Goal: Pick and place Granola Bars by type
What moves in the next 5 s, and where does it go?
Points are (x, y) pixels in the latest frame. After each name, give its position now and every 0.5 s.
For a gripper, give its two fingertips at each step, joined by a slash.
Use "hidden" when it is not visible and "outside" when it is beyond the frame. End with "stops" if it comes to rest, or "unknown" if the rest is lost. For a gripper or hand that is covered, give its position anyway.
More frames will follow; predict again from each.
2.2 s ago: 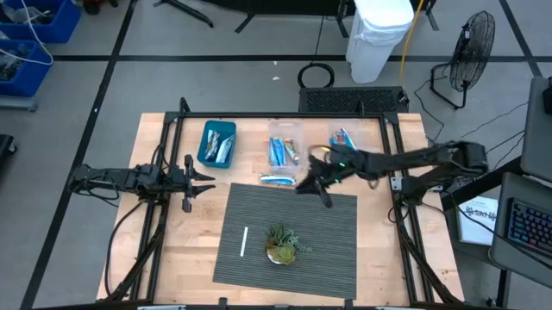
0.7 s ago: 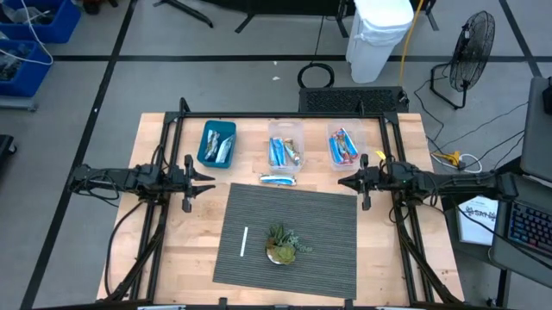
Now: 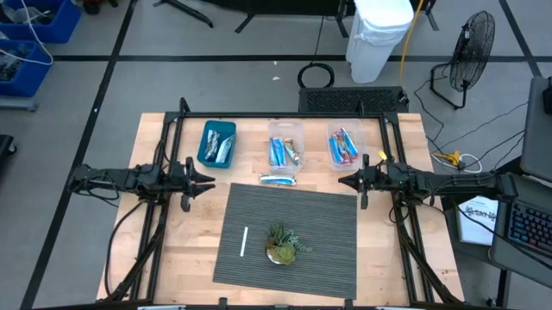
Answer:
robot's left gripper: (215, 180)/(215, 185) (214, 172)/(215, 177) (218, 176)/(218, 181) (230, 182)/(230, 184) (257, 191)/(257, 191) (271, 193)/(271, 194) (266, 182)/(266, 183) (268, 176)/(270, 182) (266, 176)/(269, 185) (267, 181)/(269, 186) (275, 189)/(276, 189)

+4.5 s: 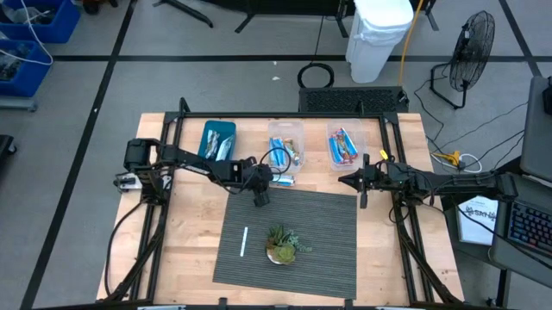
blue-wrapped granola bar: (277, 179) (280, 181) (281, 181) (281, 181) (287, 180) stops
robot's left gripper: (267, 181)/(268, 185) (276, 190)/(276, 190) (271, 183)/(273, 189) (271, 182)/(274, 191) (274, 183)/(276, 191) (276, 194)/(276, 194) (278, 186)/(278, 186) (275, 187)/(276, 192) (275, 186)/(277, 195) (275, 185)/(278, 194) (276, 190)/(276, 192)

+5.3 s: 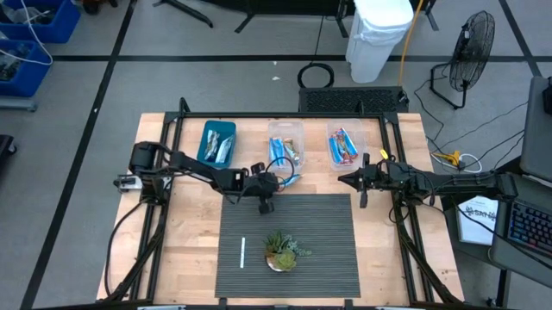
blue-wrapped granola bar: (286, 183) (293, 179) (298, 174) (297, 168) (286, 158) (278, 137) (275, 129) (277, 131) (286, 137) (286, 138) (284, 142)
robot's left gripper: (276, 188)/(277, 189) (284, 185)/(284, 187) (287, 179)/(287, 180) (286, 172)/(286, 174) (276, 166)/(276, 168) (271, 150)/(271, 151) (267, 139)/(267, 140) (270, 145)/(271, 146) (281, 148)/(281, 149) stops

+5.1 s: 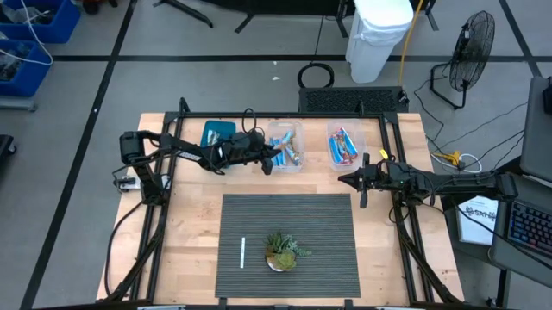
robot's left gripper: (280, 149)/(281, 150) (283, 147)/(284, 150) (267, 155)/(267, 159) (239, 176)/(238, 180) (232, 186)/(231, 190) (232, 196)/(231, 200) (232, 199)/(230, 203) (232, 198)/(231, 202) (232, 195)/(231, 199) (233, 188)/(232, 193) (226, 187)/(226, 188)
robot's right gripper: (340, 178)/(340, 178) (340, 178)/(340, 178) (340, 178)/(340, 178) (340, 178)/(340, 178) (340, 178)/(340, 178) (340, 176)/(340, 175) (345, 185)/(345, 184) (352, 188)/(352, 188) (349, 185)/(349, 185) stops

